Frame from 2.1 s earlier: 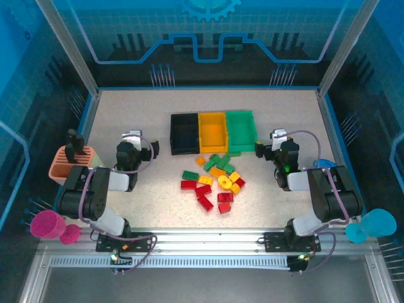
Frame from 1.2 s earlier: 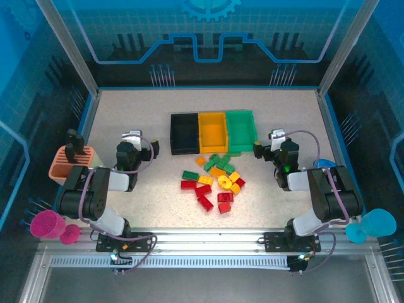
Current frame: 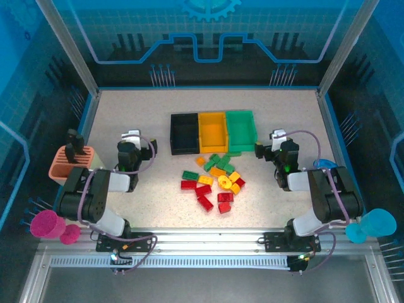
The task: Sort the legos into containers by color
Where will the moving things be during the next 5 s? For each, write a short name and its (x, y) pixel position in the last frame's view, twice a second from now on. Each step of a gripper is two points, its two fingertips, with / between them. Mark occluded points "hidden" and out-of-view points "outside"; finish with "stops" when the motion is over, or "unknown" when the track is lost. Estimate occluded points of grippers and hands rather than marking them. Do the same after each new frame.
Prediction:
robot's left gripper: (130, 141)/(151, 140) (140, 115)/(162, 109) (169, 161)/(190, 161) (172, 169)/(191, 170) (175, 176)/(193, 177) (178, 185)/(195, 186) (179, 184)/(196, 185) (182, 182)/(198, 183) (181, 183)/(196, 184) (180, 172)/(194, 173) (179, 142)/(193, 142)
robot's right gripper: (259, 142)/(280, 139) (259, 116)/(280, 120) (233, 152)/(255, 151) (226, 164)/(247, 162) (223, 176)/(242, 173) (221, 181)/(239, 177) stops

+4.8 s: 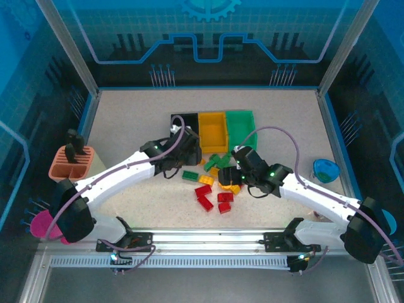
robot's left gripper: (181, 154)/(196, 154) (179, 134)/(192, 133) (176, 128)/(195, 126) (170, 127)/(191, 125) (164, 147)/(185, 146) (160, 151)/(181, 149) (158, 152)/(179, 151) (157, 153)/(178, 151) (156, 155)/(177, 153) (153, 157)/(174, 155) (149, 169)/(170, 166)
robot's right gripper: (222, 175)/(238, 172) (221, 182)/(237, 178) (221, 185)/(238, 181) (224, 196)/(240, 192) (221, 207)/(235, 203) (211, 207)/(224, 202) (210, 209)/(224, 203) (207, 208)/(220, 203) (210, 207)/(219, 204) (210, 200)/(219, 197) (194, 158)/(203, 155)

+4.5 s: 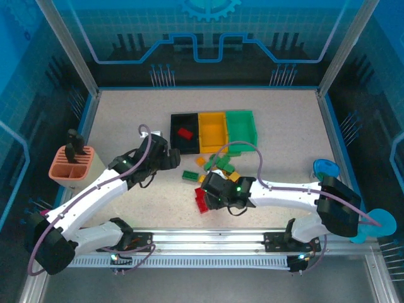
red rectangular lego brick: (201, 205) (201, 205) (201, 205) (201, 205) (201, 205) (201, 205) (201, 205) (201, 203) (200, 193) (194, 170) (189, 145)
robot's left gripper: (153, 157)/(174, 155) (149, 169)/(170, 166) (152, 182)/(172, 180) (155, 189)/(174, 187) (160, 193)/(180, 192) (180, 193)/(199, 194) (190, 199)/(207, 200) (195, 200)/(204, 201) (195, 195)/(202, 195) (189, 166)/(197, 166) (179, 138)/(187, 137)
robot's right gripper: (210, 200)/(219, 197) (194, 158)/(202, 155) (179, 134)/(187, 132) (177, 138)/(187, 136) (177, 134)/(193, 130) (192, 134)/(209, 130) (205, 145)/(221, 142) (213, 146)/(229, 145) (216, 148)/(232, 148) (222, 158)/(237, 158) (228, 166)/(243, 166)

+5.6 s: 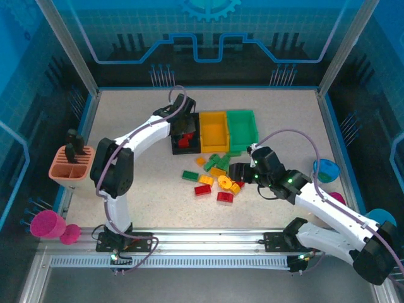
robot's left gripper: (181, 128)/(189, 127) (178, 131)/(193, 128) (185, 165)/(201, 167) (188, 180)/(203, 185) (192, 187)/(206, 193) (199, 192)/(213, 200) (201, 194)/(209, 199) (198, 170)/(207, 173) (183, 137)/(191, 137) (183, 126)/(194, 125) (195, 176)/(210, 180)
robot's right gripper: (231, 169)/(247, 169) (232, 170)/(247, 170) (229, 171)/(246, 171) (226, 171)/(242, 170) (225, 172)/(242, 170) (225, 172)/(242, 170) (226, 173)/(243, 171) (227, 172)/(245, 171) (229, 174)/(246, 173) (231, 178)/(248, 178) (231, 180)/(249, 179)

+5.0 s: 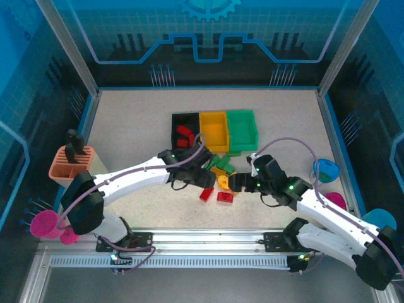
red rectangular lego brick: (206, 193) (206, 193) hidden hidden (183, 133) stops
robot's left gripper: (195, 176)/(210, 181) (195, 191)/(209, 197) (198, 194)/(205, 197) (188, 158)/(195, 159) (186, 129)/(192, 129) (182, 122)/(199, 122) (175, 136)/(193, 137) (168, 153)/(186, 154) (165, 157)/(183, 157) (165, 159)/(182, 159) (164, 162)/(181, 162)
robot's right gripper: (231, 180)/(249, 179) (229, 178)/(247, 177) (230, 177)/(248, 176) (230, 177)/(247, 176) (231, 179)/(247, 179) (234, 183)/(251, 183) (228, 198)/(247, 196) (218, 194)/(238, 196) (219, 196)/(235, 199) (218, 197)/(234, 200) (213, 195)/(227, 196)

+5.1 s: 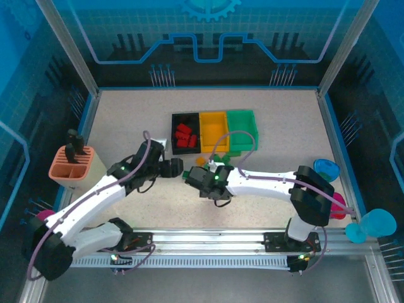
robot's left gripper: (163, 164)/(180, 164) (162, 176)/(178, 177) (161, 177)/(177, 178) (163, 181)/(179, 182) (165, 183)/(181, 183) (167, 178)/(182, 174) (164, 176)/(178, 172) stops
robot's right gripper: (208, 190)/(222, 191) (189, 154)/(202, 153) (181, 127)/(193, 126) (182, 123)/(200, 122) (198, 145)/(214, 139) (203, 178)/(214, 169) (199, 186)/(209, 175) stops

